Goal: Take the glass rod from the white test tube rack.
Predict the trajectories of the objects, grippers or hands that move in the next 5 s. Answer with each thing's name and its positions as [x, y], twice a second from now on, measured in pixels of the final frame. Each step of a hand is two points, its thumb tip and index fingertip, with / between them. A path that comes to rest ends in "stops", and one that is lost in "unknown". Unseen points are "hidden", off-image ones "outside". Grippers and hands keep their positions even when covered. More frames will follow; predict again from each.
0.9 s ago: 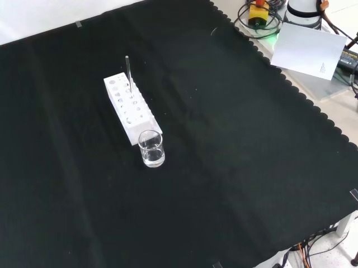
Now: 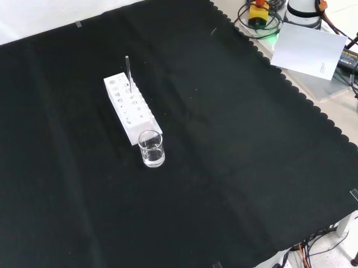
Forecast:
white robot hand: outside outside outside outside [147, 20]/[103, 6] [144, 27]/[102, 17] [142, 36]/[103, 29] [142, 45]/[105, 42] [142, 54]/[108, 54] [141, 59]/[112, 61] [139, 64]/[115, 66]

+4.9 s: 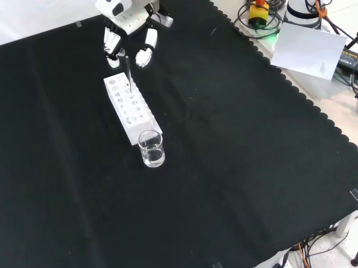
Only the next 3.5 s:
glass rod: [131, 88] [131, 88] [131, 88] [131, 88] [130, 86] [130, 75] [131, 61] [136, 48]
white robot hand: [140, 64]/[115, 65] [138, 65]/[115, 67] [135, 67]/[117, 69] [132, 66]/[121, 66] [132, 63]/[123, 62] [135, 51]/[125, 48] [139, 37]/[130, 34] [149, 22]/[139, 19]

